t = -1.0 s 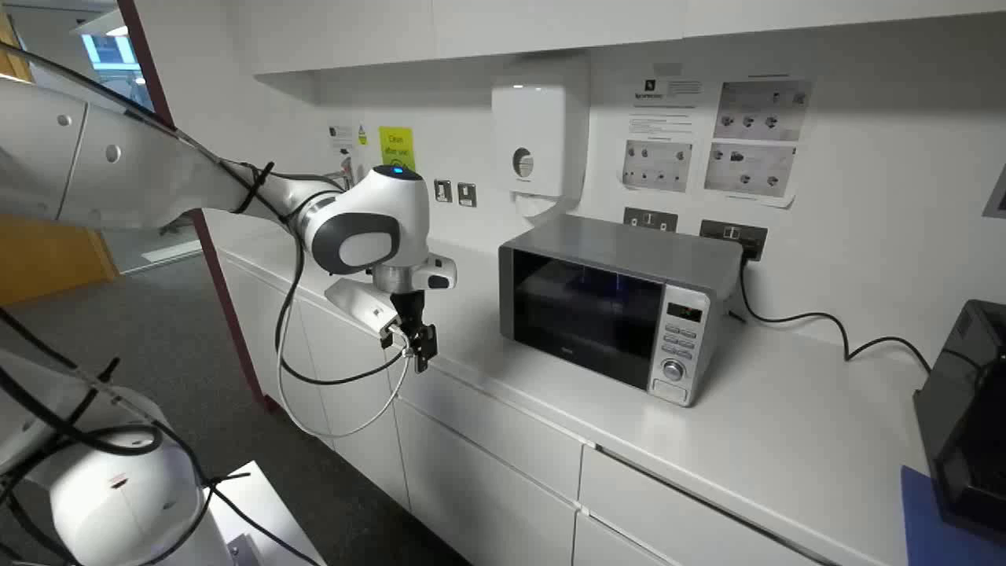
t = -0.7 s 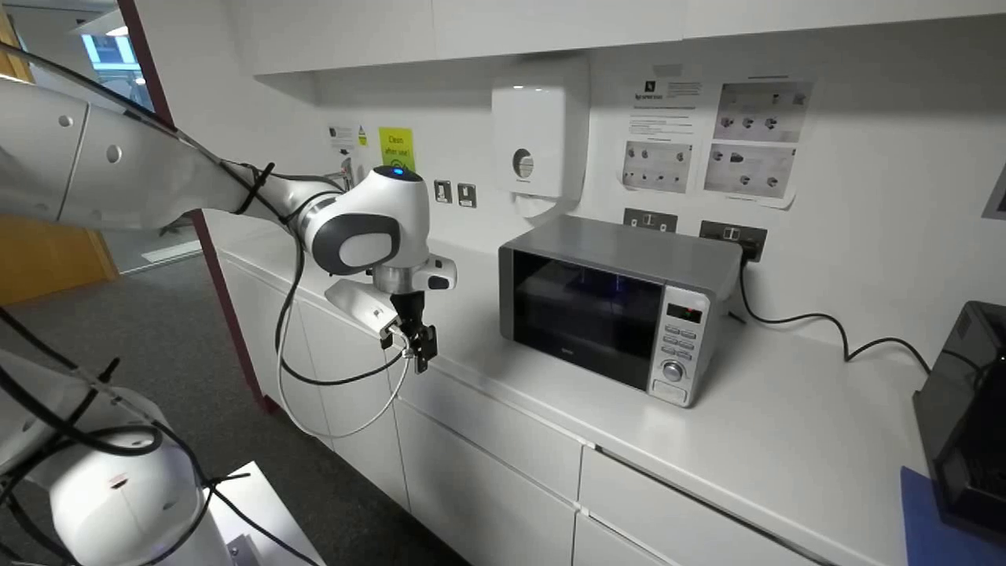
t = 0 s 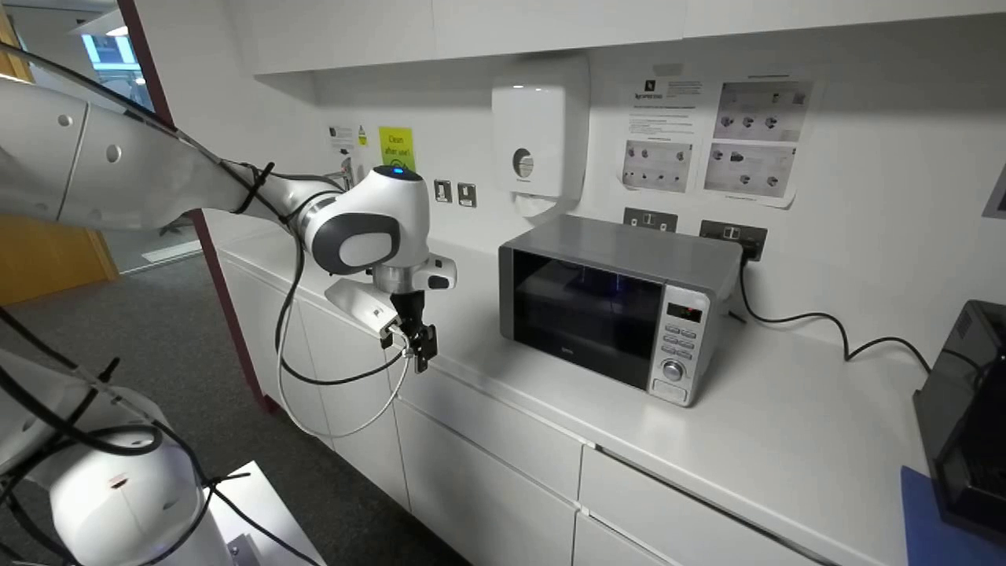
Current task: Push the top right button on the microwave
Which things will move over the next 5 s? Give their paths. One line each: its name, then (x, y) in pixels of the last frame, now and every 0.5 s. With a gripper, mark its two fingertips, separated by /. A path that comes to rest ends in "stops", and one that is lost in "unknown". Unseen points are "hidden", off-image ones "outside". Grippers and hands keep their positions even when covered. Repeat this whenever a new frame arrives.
gripper: (421, 370)/(390, 348) (440, 359)/(410, 338) (472, 368)/(454, 338) (492, 358)/(486, 317) (534, 356)/(536, 307) (542, 355)/(543, 304) (543, 357)/(545, 306) (581, 368)/(594, 314) (636, 343)/(649, 306) (676, 342)/(678, 338) (684, 340)/(684, 340)

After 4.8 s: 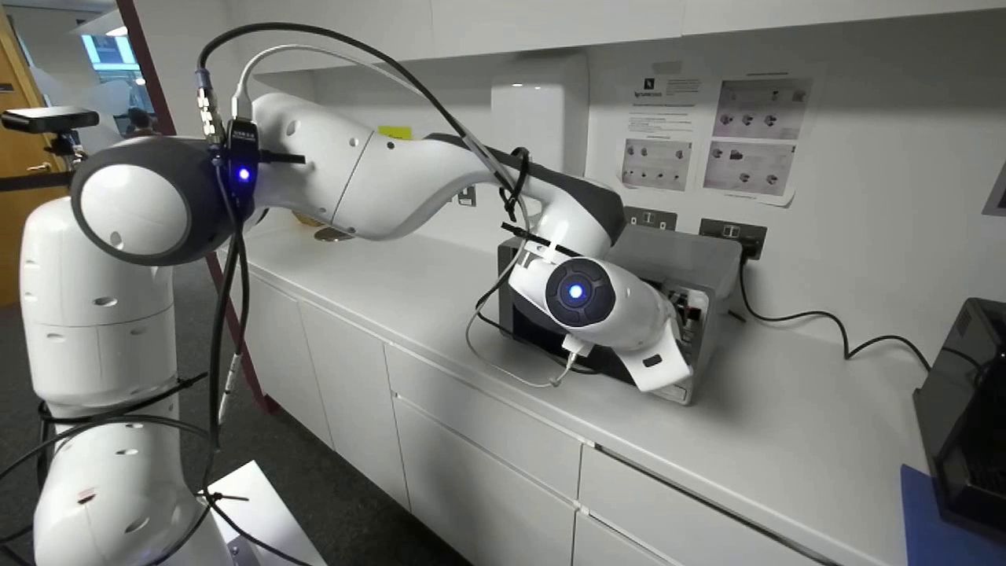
gripper: (681, 343)/(681, 343) (684, 338)/(684, 338) (691, 348)/(691, 348) (698, 348)/(698, 348) (694, 345)/(694, 345) (683, 339)/(683, 339) (681, 336)/(681, 336) (687, 336)/(687, 336) (688, 337)/(688, 337) (685, 370)/(685, 370) (599, 408)/(599, 408)

